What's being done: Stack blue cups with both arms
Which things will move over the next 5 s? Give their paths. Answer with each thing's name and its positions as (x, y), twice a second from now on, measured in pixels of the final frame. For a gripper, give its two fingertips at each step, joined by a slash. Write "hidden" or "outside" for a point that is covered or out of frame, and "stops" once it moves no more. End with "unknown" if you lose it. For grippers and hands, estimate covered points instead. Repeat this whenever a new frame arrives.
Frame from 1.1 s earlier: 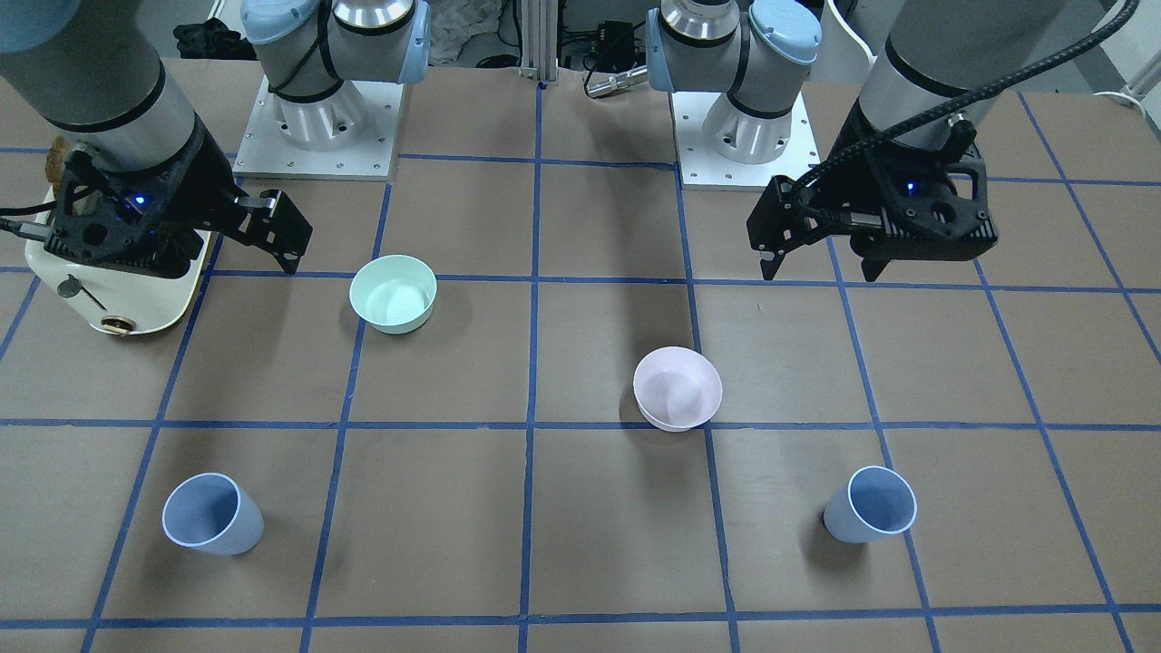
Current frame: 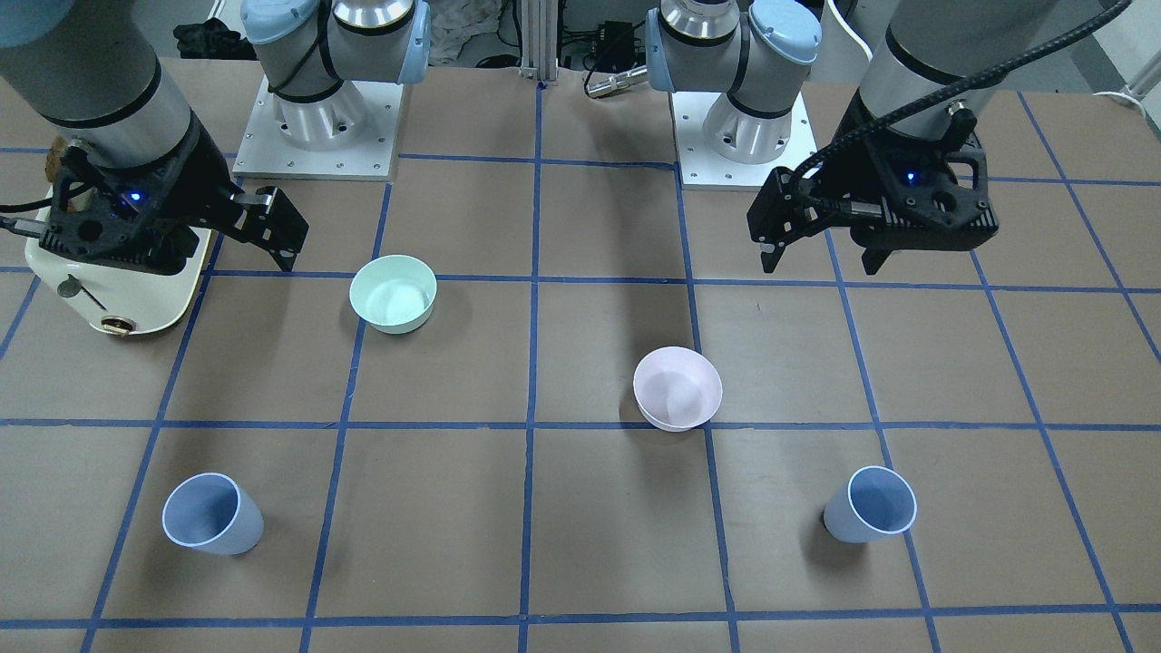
blue cup: (212, 513) (212, 513) (212, 513) (212, 513) (212, 513) (217, 504) (207, 469) (196, 430) (254, 379) (365, 317) (455, 278)
blue cup: (869, 504) (869, 504) (868, 506) (865, 510) (862, 515) hidden hidden hidden hidden hidden (519, 330)
robot's left gripper: (861, 271)/(768, 269) (858, 333)/(767, 330) (874, 492)/(795, 495) (880, 522)/(815, 528) (833, 525)/(827, 525) (671, 455)/(668, 456) (521, 361)/(518, 362) (524, 339)/(496, 343) (614, 324)/(537, 332) (752, 248)/(665, 251) (787, 250)/(701, 248)
robot's right gripper: (288, 265)/(199, 252) (199, 341)/(111, 321) (162, 494)/(73, 476) (185, 519)/(105, 502) (209, 502)/(140, 486) (194, 498)/(176, 494) (173, 482)/(168, 480) (155, 412)/(149, 411) (202, 353)/(196, 351) (327, 264)/(322, 262) (435, 263)/(430, 262)

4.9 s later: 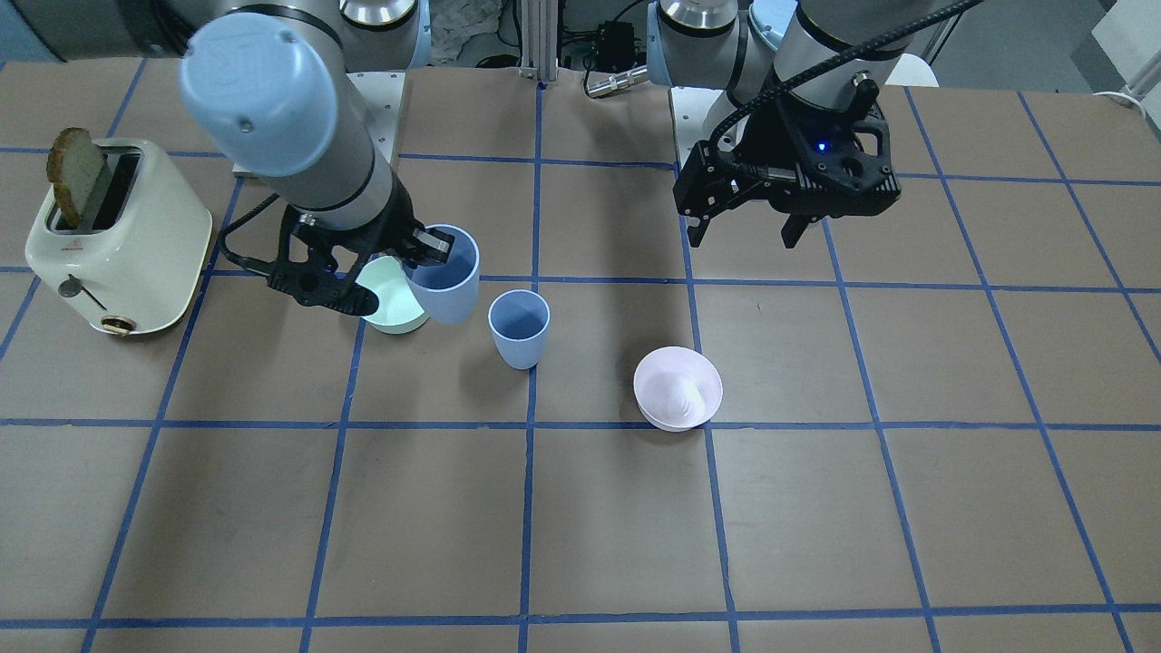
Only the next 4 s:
blue cup: (444, 274) (483, 288) (511, 298) stops
robot's left gripper: (781, 245)/(695, 244) (798, 249)/(711, 247) (803, 247)/(716, 246) (805, 246)/(718, 246) stops
robot's right gripper: (415, 259)/(410, 258) (468, 275)/(463, 274) (486, 281)/(482, 280) (488, 277)/(483, 275) (487, 277)/(481, 275) (498, 291)/(447, 274) (430, 309)/(354, 285) (361, 287)/(276, 272) (326, 249)/(238, 237)

